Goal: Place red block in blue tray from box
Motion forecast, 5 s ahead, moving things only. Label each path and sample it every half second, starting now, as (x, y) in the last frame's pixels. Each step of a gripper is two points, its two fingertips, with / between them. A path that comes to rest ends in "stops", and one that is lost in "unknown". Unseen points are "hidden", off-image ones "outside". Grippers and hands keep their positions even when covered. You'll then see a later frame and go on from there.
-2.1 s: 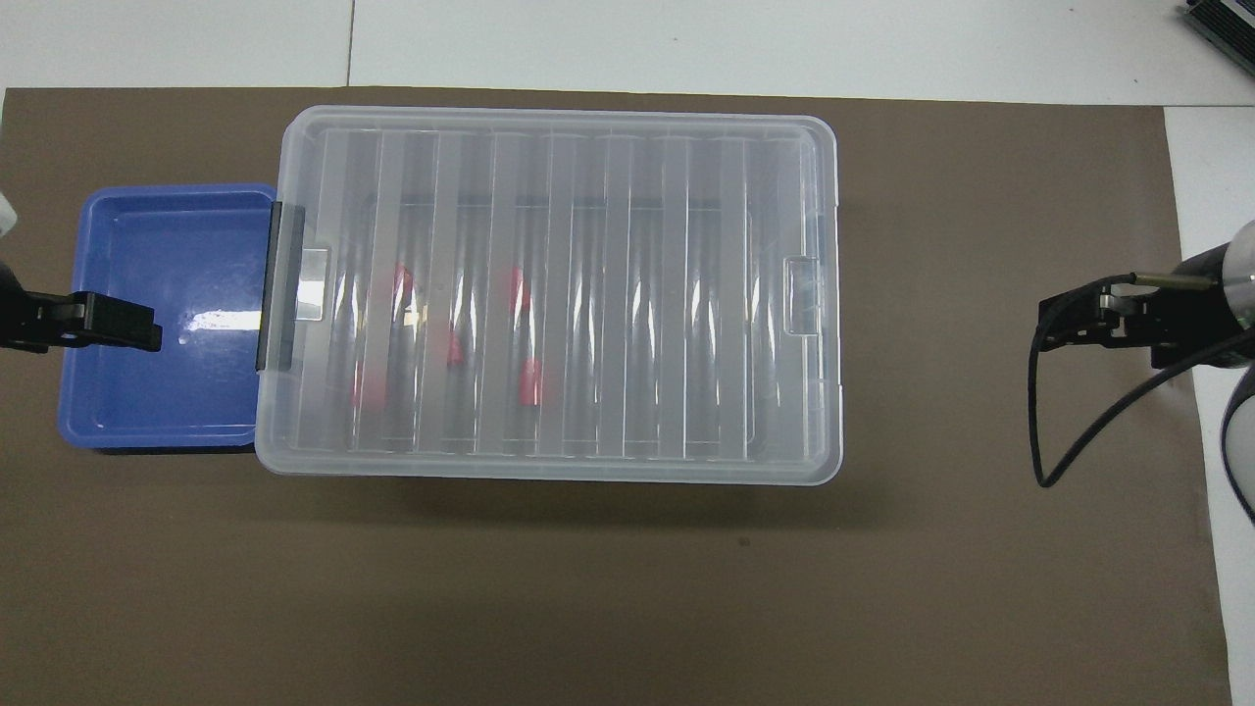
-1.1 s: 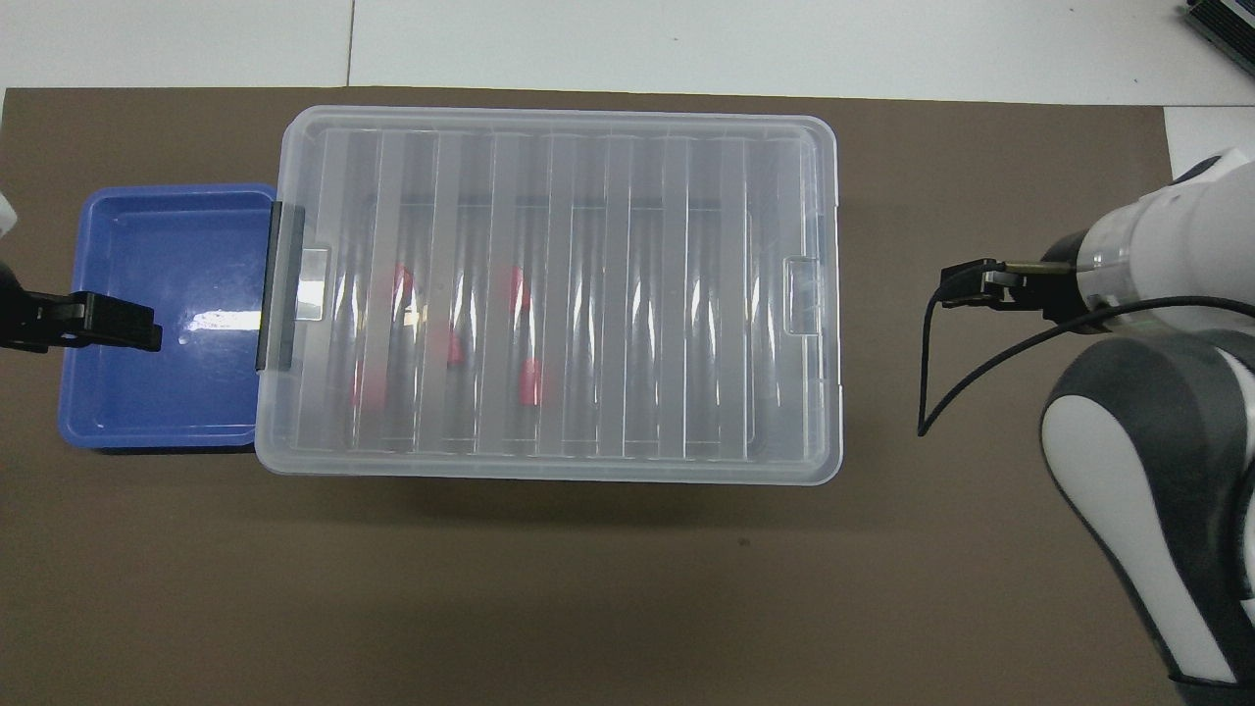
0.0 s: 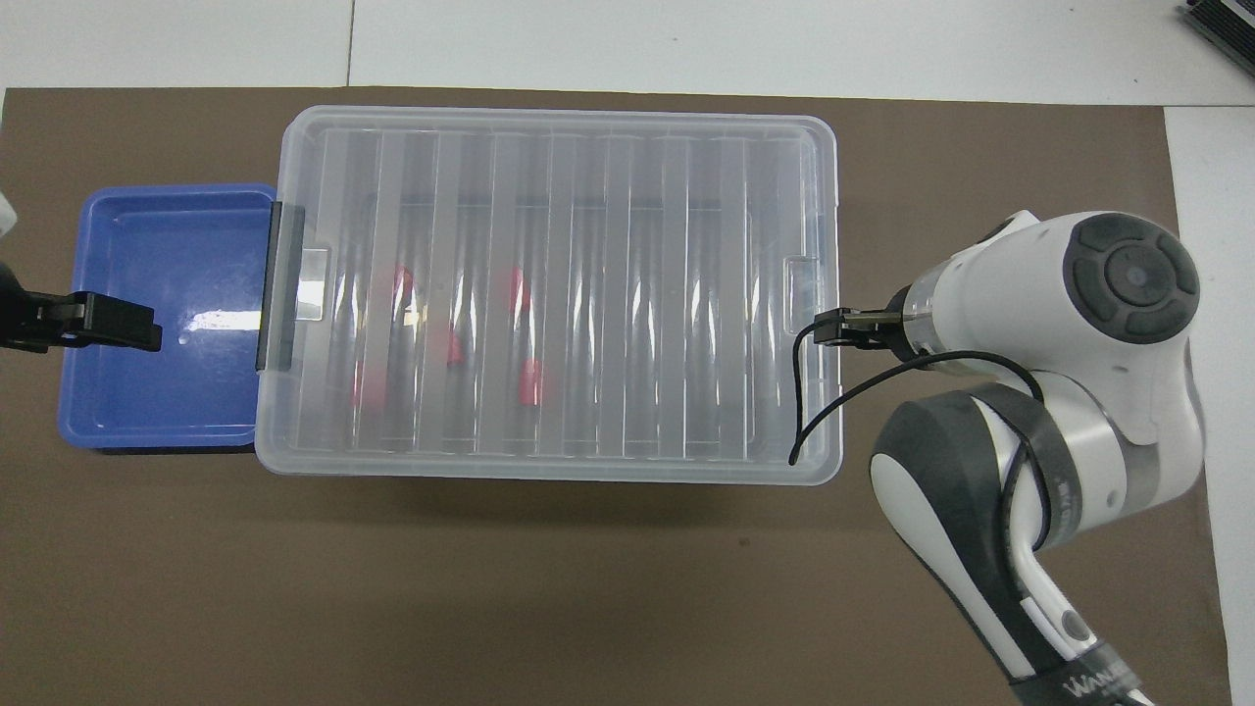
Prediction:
clear plastic box lid: (555, 294) (555, 294) (555, 294) (574, 294) (669, 296) (723, 296) (771, 298) stops
robot's left gripper: (146, 336)/(38, 338) (145, 336)/(38, 338) (145, 336)/(38, 338) (145, 336)/(38, 338) (145, 336)/(37, 338) (153, 333)/(45, 336) (257, 287)/(157, 309) (389, 297)/(307, 321) (437, 286)/(369, 317) (466, 306)/(405, 337) (463, 322)/(407, 347)
robot's right gripper: (910, 343)/(831, 339) (900, 344)/(822, 340) (893, 337)/(816, 334) (933, 342)/(857, 343) (1003, 340)/(924, 351) (1060, 335)/(984, 354) (1106, 335)/(1031, 358) (1114, 330)/(1038, 353) (1113, 327)/(1025, 334) (1111, 323)/(1007, 317) (1146, 329)/(1037, 319)

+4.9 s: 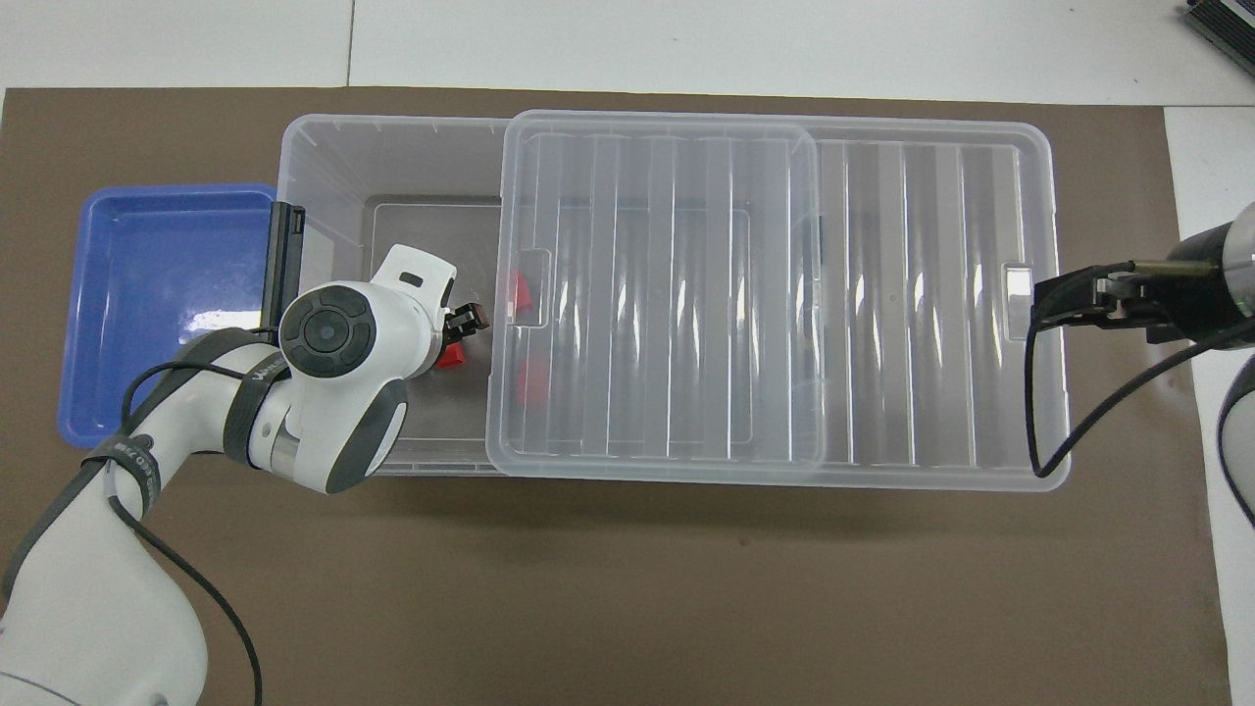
clear plastic box lid: (778, 298) (778, 298) (778, 298) (778, 298) (778, 298) (778, 298) (778, 298) (771, 298) (731, 298) (649, 296) (578, 295)
red block: (447, 345) (427, 335) (339, 307) (196, 287) (124, 288) (168, 311) (200, 324) stops
robot's left gripper: (463, 322)/(407, 346) (433, 326)/(409, 336) (373, 289)/(342, 298) (166, 269)/(129, 271) (138, 272)/(105, 272) (184, 299)/(155, 298) (214, 315)/(188, 315) (223, 310)/(163, 308) (146, 279)/(48, 270) (138, 347)/(26, 328) (119, 353)/(1, 332)
robot's right gripper: (1147, 329)/(1038, 319) (1169, 333)/(1061, 318) (1153, 336)/(1046, 323) (1152, 337)/(1046, 324) (1142, 331)/(1083, 320) (1104, 320)/(1103, 319) (1095, 311)/(1095, 311) (1069, 320)/(1068, 320) (1023, 317)/(1022, 317) (927, 322)/(926, 323) (854, 333)/(854, 333)

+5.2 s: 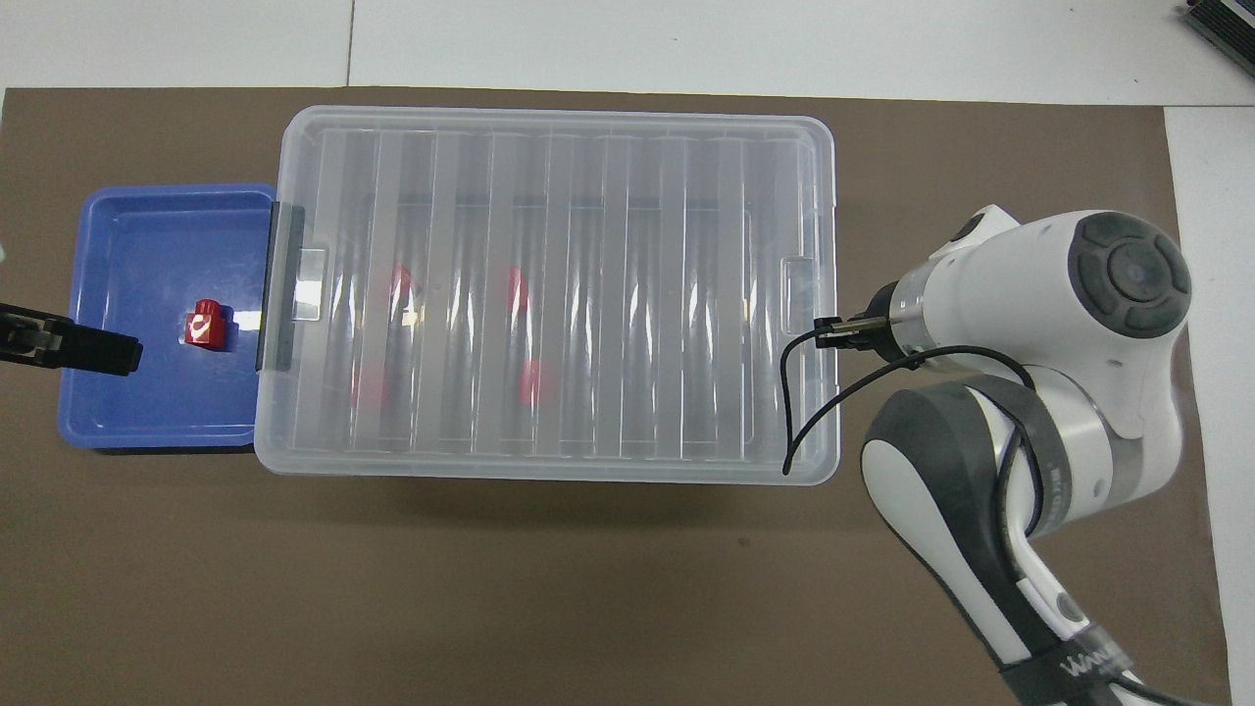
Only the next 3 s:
robot's right gripper: (842, 336)/(842, 336) (840, 335)/(839, 335) (913, 327)/(893, 326) (1094, 316)/(1003, 305) (1175, 332)/(1068, 319) (1166, 337)/(1059, 324) (1164, 339)/(1057, 326)

